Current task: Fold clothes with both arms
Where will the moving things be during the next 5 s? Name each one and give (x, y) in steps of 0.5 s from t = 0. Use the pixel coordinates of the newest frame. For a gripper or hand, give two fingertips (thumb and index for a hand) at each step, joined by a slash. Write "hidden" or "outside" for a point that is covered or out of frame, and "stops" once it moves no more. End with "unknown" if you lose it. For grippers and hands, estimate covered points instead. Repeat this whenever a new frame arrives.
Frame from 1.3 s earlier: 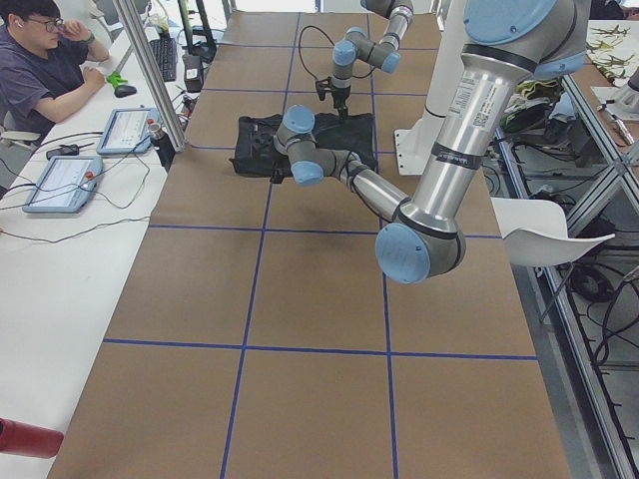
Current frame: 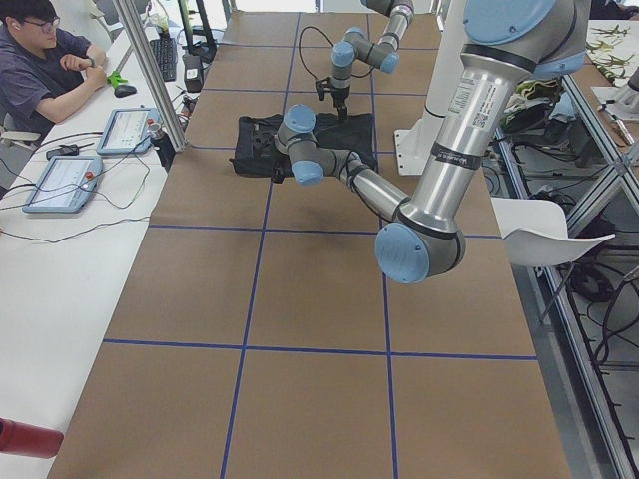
hand on the left: (96, 67)/(103, 71) (80, 57)/(88, 58) (65, 48)/(73, 45) (50, 38)/(58, 31) stops
hand on the right: (70, 64)/(63, 65) (74, 69)/(68, 71) (78, 74)/(73, 78) (81, 79)/(77, 84) stops

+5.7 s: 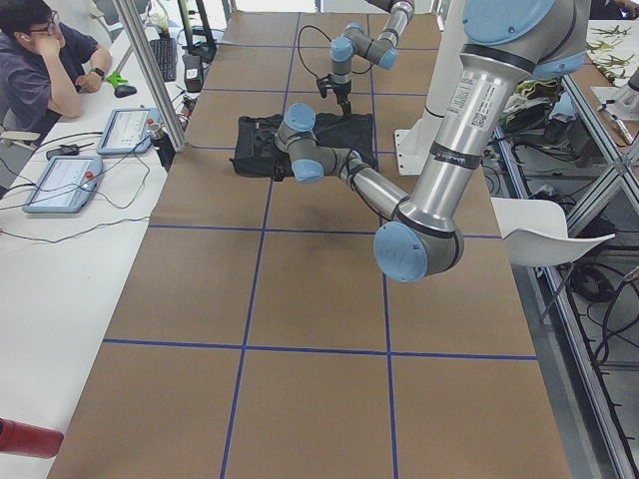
robot's right gripper: (347, 116)/(341, 103) (347, 117)/(341, 103) (343, 115)/(338, 102) (340, 112)/(334, 98) (335, 107)/(330, 93) (329, 107)/(323, 95) (324, 119)/(319, 105) (325, 121)/(320, 107) (323, 120)/(319, 106) (320, 115)/(315, 100) (319, 105)/(314, 92)

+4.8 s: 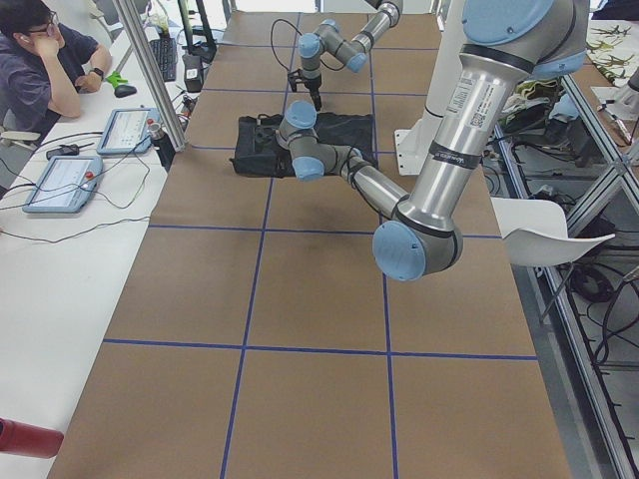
hand on the left: (47, 37)/(55, 29) (47, 37)/(55, 29) (47, 37)/(55, 29) (47, 37)/(55, 29) (47, 37)/(55, 29) (46, 39)/(55, 33) (45, 42)/(54, 43) (40, 43)/(48, 47) (32, 42)/(37, 45) (31, 36)/(32, 38) (31, 31)/(28, 30)
robot's left gripper: (275, 174)/(275, 150) (276, 173)/(276, 149) (276, 169)/(276, 145) (277, 160)/(278, 135) (277, 155)/(278, 131) (277, 152)/(279, 128) (277, 152)/(278, 127) (277, 153)/(278, 129) (277, 153)/(278, 128) (277, 152)/(278, 128) (283, 153)/(283, 128)
robot's right gripper: (319, 109)/(314, 95) (316, 101)/(311, 88) (307, 111)/(302, 98) (302, 118)/(298, 104) (296, 116)/(291, 103) (293, 113)/(288, 99) (289, 109)/(284, 96) (282, 112)/(277, 99) (279, 116)/(274, 103) (277, 114)/(272, 101) (278, 107)/(274, 97)

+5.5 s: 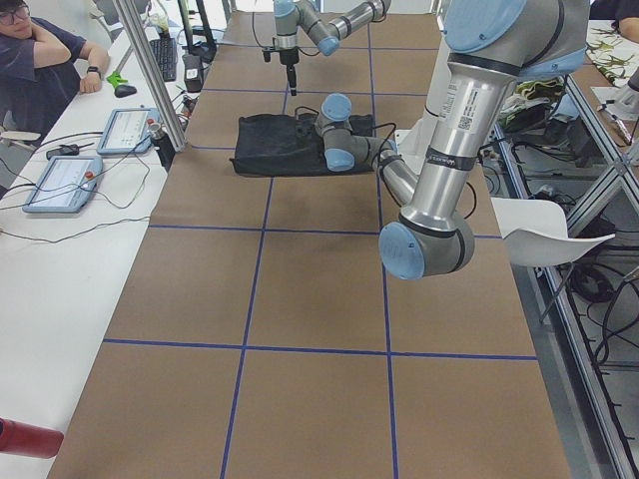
hand on the left: (30, 26)/(24, 22) (30, 24)/(24, 18) (31, 23)/(25, 15) (34, 23)/(28, 13) (58, 40)/(56, 34) (85, 60)/(89, 58) (112, 79)/(121, 82) (115, 82)/(124, 85) (111, 80)/(120, 82) (107, 78)/(115, 79) (87, 64)/(94, 64)
hand on the right: (82, 83)/(81, 90) (85, 82)/(85, 89) (88, 81)/(88, 88) (88, 81)/(88, 88) (86, 80)/(85, 87) (84, 80)/(82, 85) (82, 79)/(79, 84) (87, 78)/(86, 83) (93, 77)/(96, 82) (99, 76)/(105, 81) (101, 77)/(107, 83)
robot's left gripper: (322, 159)/(318, 135) (363, 162)/(355, 141) (374, 170)/(365, 150) (378, 171)/(370, 152) (377, 166)/(371, 152) (374, 167)/(368, 152) (373, 168)/(367, 153) (374, 169)/(369, 154) (373, 162)/(371, 159) (372, 151)/(372, 151) (372, 146)/(372, 145)
robot's right gripper: (297, 94)/(295, 87) (307, 87)/(307, 82) (309, 87)/(309, 82) (309, 88)/(309, 83) (309, 88)/(309, 83) (309, 88)/(309, 83) (310, 89)/(309, 84) (310, 90)/(310, 84) (310, 90)/(310, 84) (315, 91)/(316, 85) (337, 107)/(339, 99)

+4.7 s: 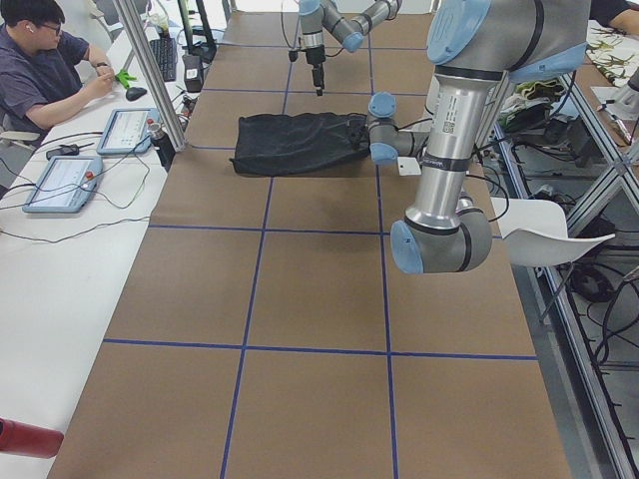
hand on the left: (106, 77)/(114, 78) (77, 58)/(84, 57) (49, 39)/(54, 36) (57, 42)/(63, 40) (80, 53)/(87, 53) (102, 64)/(111, 67) (103, 70)/(112, 72) (103, 75)/(111, 77) (102, 80)/(110, 82) stops
robot's right gripper: (321, 95)/(323, 88) (343, 111)/(346, 102) (356, 119)/(359, 108) (361, 121)/(365, 109) (363, 121)/(366, 109) stops

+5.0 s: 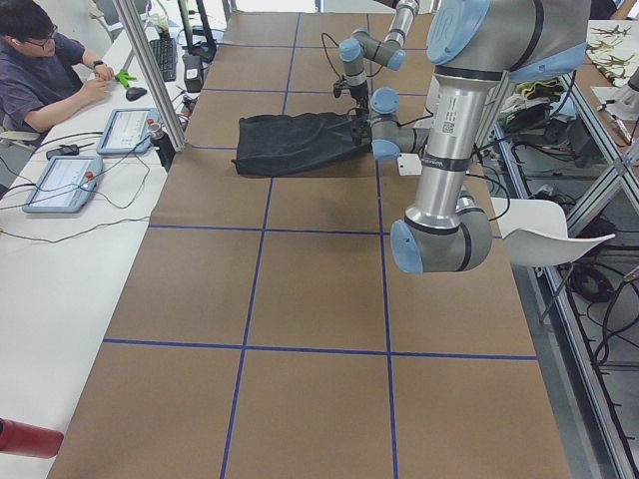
black garment: (303, 144) (303, 144) (303, 144) (303, 144) (304, 144) (304, 144) (305, 143) (317, 140) (322, 138) (318, 137) (309, 138)
robot's left gripper: (374, 143)/(374, 142) (374, 143)/(374, 142) (374, 142)/(374, 142) (375, 142)/(374, 142) (375, 142)/(374, 141) (374, 140)/(374, 140) (375, 139)/(375, 138) (383, 140)/(383, 139) (394, 136)/(394, 135) (372, 122)/(372, 121) (330, 126)/(329, 126)
robot's right gripper: (366, 122)/(369, 112) (367, 122)/(370, 112) (368, 123)/(370, 113) (369, 123)/(370, 115) (369, 120)/(370, 118) (367, 118)/(367, 118) (369, 113)/(369, 112) (381, 102)/(381, 101) (383, 92)/(383, 92) (358, 82)/(358, 82) (334, 83)/(335, 83)

